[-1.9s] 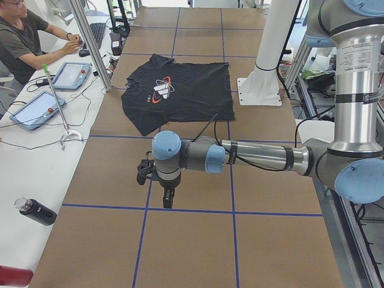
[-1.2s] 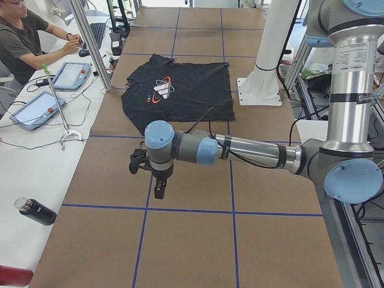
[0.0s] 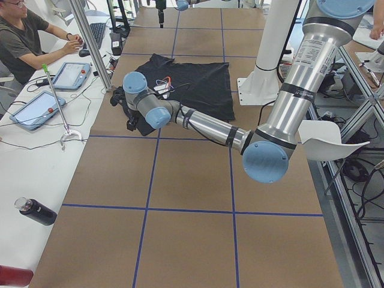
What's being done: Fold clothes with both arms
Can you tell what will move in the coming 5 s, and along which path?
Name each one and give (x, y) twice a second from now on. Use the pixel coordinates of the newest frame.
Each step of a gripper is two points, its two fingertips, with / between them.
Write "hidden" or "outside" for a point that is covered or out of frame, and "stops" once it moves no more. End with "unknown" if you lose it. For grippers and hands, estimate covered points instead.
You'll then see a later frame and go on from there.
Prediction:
robot's right gripper: (164, 27)/(163, 23) (157, 37)/(155, 33) (155, 45)/(152, 40) (157, 50)/(154, 46) (158, 54)/(156, 50) (157, 55)/(155, 50) (155, 55)/(154, 51) stops

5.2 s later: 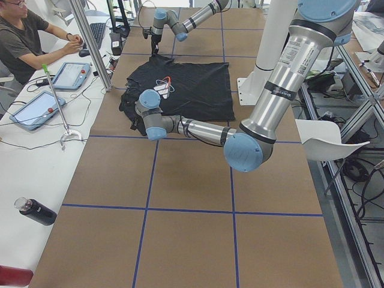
robot's left gripper: (135, 124)/(141, 110) (135, 124)/(141, 110) (135, 124)/(141, 110) (135, 126)/(141, 111) (135, 126)/(141, 112) (136, 125)/(142, 111) (140, 127)/(144, 114) (139, 133)/(142, 123) (141, 133)/(144, 125) (144, 134)/(146, 127) (144, 134)/(146, 128)
robot's right gripper: (156, 56)/(155, 54) (155, 55)/(155, 55) (157, 54)/(157, 54) (154, 67)/(154, 67) (148, 73)/(148, 73) (147, 73)/(148, 68) (149, 67)/(150, 62) (154, 61)/(155, 58) (154, 59)/(155, 55) stops

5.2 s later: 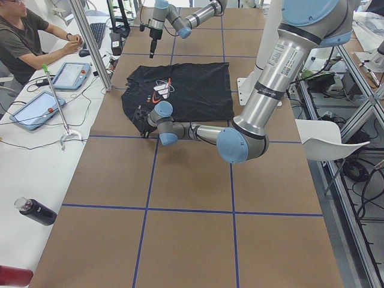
robot's left gripper: (144, 134)/(146, 128) (144, 130)/(144, 130) (144, 116)/(144, 116) (146, 99)/(146, 99) (152, 89)/(152, 89) (155, 87)/(155, 87) (151, 88)/(151, 87) (149, 86)/(149, 86) (147, 85)/(146, 73) (152, 79)/(152, 64) (163, 76)/(163, 60)
robot's right gripper: (153, 57)/(154, 54) (153, 58)/(154, 54) (154, 57)/(155, 54) (153, 57)/(154, 53) (153, 56)/(154, 52) (153, 55)/(155, 52) (154, 56)/(155, 52) (153, 55)/(155, 52) (153, 52)/(154, 49) (161, 40)/(160, 39) (170, 30)/(168, 30)

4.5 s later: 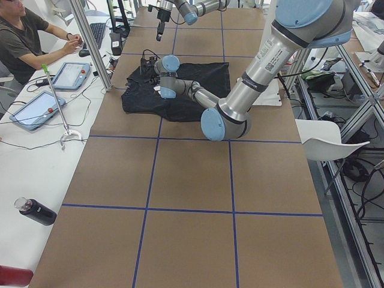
robot's left gripper: (151, 79)/(151, 64) (162, 76)/(162, 60) (172, 80)/(173, 64) (176, 81)/(176, 65) (181, 86)/(181, 70) (187, 94)/(187, 78) (190, 99)/(190, 83) (191, 97)/(191, 80) stops
robot's right gripper: (160, 41)/(159, 39) (169, 30)/(168, 30) (178, 26)/(176, 26) (184, 24)/(182, 25) (187, 27)/(187, 28) (196, 37)/(196, 37) (210, 53)/(210, 52) (218, 56)/(218, 55) (223, 60)/(223, 58) (228, 63)/(228, 60) (230, 64)/(229, 61)

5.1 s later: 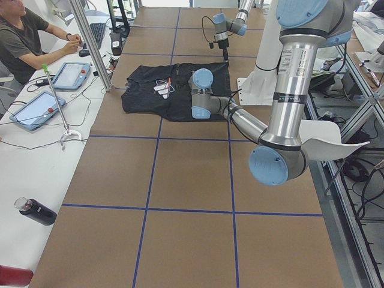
robot's left gripper: (191, 95)/(191, 78) (191, 95)/(191, 79) (191, 95)/(191, 79) (191, 94)/(192, 78) (191, 94)/(192, 78) (192, 94)/(192, 78) (193, 95)/(193, 79) (201, 101)/(201, 85) (219, 110)/(217, 94) (231, 112)/(228, 97) (231, 116)/(229, 102)

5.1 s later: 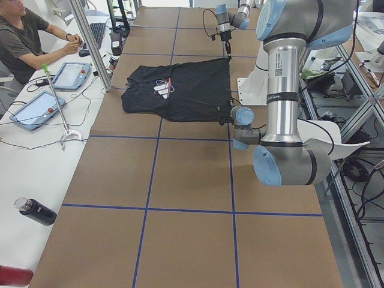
black printed T-shirt: (180, 91) (180, 91) (180, 91) (180, 90) (180, 90) (180, 90) (180, 90) (180, 89) (185, 88) (195, 88) (203, 88)
robot's left gripper: (232, 117)/(229, 103) (234, 119)/(231, 104) (234, 120)/(231, 106) (234, 118)/(232, 105) (234, 117)/(232, 106) (233, 116)/(232, 109) (232, 113)/(232, 113) (233, 110)/(233, 110) (239, 103)/(239, 103) (249, 105)/(249, 105) (258, 103)/(258, 103)
robot's right gripper: (232, 58)/(232, 58) (232, 58)/(232, 58) (232, 57)/(232, 57) (231, 56)/(231, 56) (231, 56)/(231, 56) (231, 56)/(231, 56) (231, 56)/(231, 56) (232, 56)/(232, 56) (235, 52)/(235, 52) (241, 46)/(241, 46) (245, 43)/(245, 43)

